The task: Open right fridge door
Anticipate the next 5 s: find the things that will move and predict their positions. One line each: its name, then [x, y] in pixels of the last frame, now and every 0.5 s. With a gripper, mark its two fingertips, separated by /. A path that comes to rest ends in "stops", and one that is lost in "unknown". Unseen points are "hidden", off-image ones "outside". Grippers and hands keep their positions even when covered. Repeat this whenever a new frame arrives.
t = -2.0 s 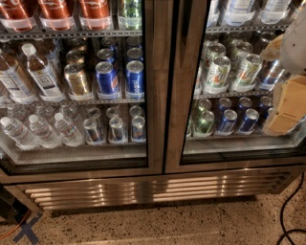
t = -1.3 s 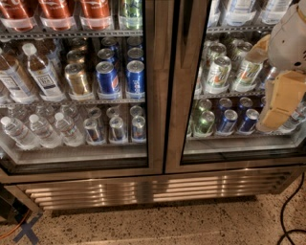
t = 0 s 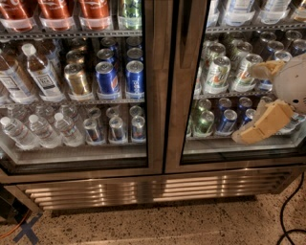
yellow two-finger gripper: [250, 71]/[234, 137] [248, 62]/[228, 128] [236, 58]/[219, 122] [225, 53]/[213, 114] [219, 49]/[208, 110] [217, 44]/[205, 106] [212, 38]/[201, 102] [208, 32]/[196, 99] [200, 29]/[193, 98] [195, 26]/[187, 94] [188, 24]/[180, 88]

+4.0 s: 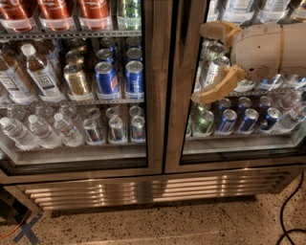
yellow two-finger gripper: [200, 29]/[193, 98] [195, 26]/[187, 94] [188, 24]/[180, 88] [182, 25]/[175, 82] [180, 27]/[174, 77] [179, 29]/[173, 73] [176, 31]/[172, 69] [175, 33]/[172, 59] [175, 35]/[176, 44] [177, 40]/[178, 46] [178, 44]/[179, 48]

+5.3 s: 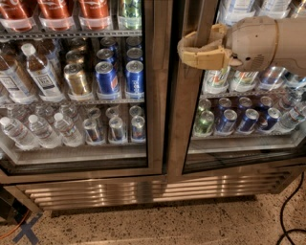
steel-framed glass fridge door: [243, 89] [244, 89] [245, 91] [245, 91] [246, 91] [247, 93] [248, 94] [248, 95] [249, 95] [250, 96] [251, 97]
yellow two-finger gripper: [179, 45]/[179, 50] [180, 46]/[180, 51] [182, 47]/[183, 53] [182, 47]/[183, 53] [183, 47]/[184, 52] [185, 46]/[186, 52] [187, 48]/[187, 54] [188, 49]/[189, 54] [190, 49]/[190, 55] [192, 50]/[192, 56] [194, 49]/[194, 56]

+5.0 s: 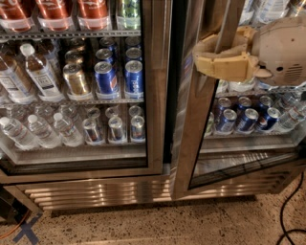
steel-framed glass fridge door: [251, 97] [252, 98] [252, 99] [253, 100] [253, 100] [253, 99] [252, 99] [248, 94] [248, 94] [253, 99] [258, 103]
yellow two-finger gripper: [194, 49]/[194, 56] [197, 51]/[197, 57] [199, 51]/[199, 58] [201, 50]/[201, 58] [202, 51]/[202, 59] [202, 51]/[201, 63] [200, 50]/[197, 75] [225, 25]/[205, 96] [252, 6]/[224, 105] [262, 3]/[228, 105] [273, 0]/[233, 104]

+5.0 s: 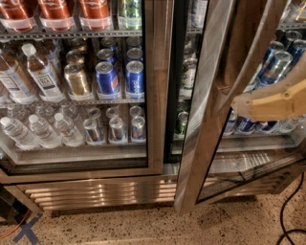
yellow two-finger gripper: [273, 0]/[233, 104] [290, 0]/[247, 106] [304, 0]/[262, 113] [304, 0]/[262, 113] [304, 0]/[262, 113] [304, 0]/[262, 113] [304, 0]/[262, 113] [304, 0]/[262, 113] [304, 5]/[270, 129] [304, 44]/[291, 166] [304, 55]/[288, 176]

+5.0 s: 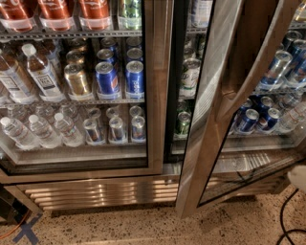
yellow two-finger gripper: [304, 55]/[288, 176] [304, 55]/[288, 176] [304, 55]/[289, 176] [304, 55]/[289, 176] [304, 55]/[289, 176] [304, 55]/[289, 176] [304, 55]/[289, 176] [304, 55]/[289, 176] [304, 38]/[288, 153] [304, 26]/[285, 135] [304, 37]/[277, 148]

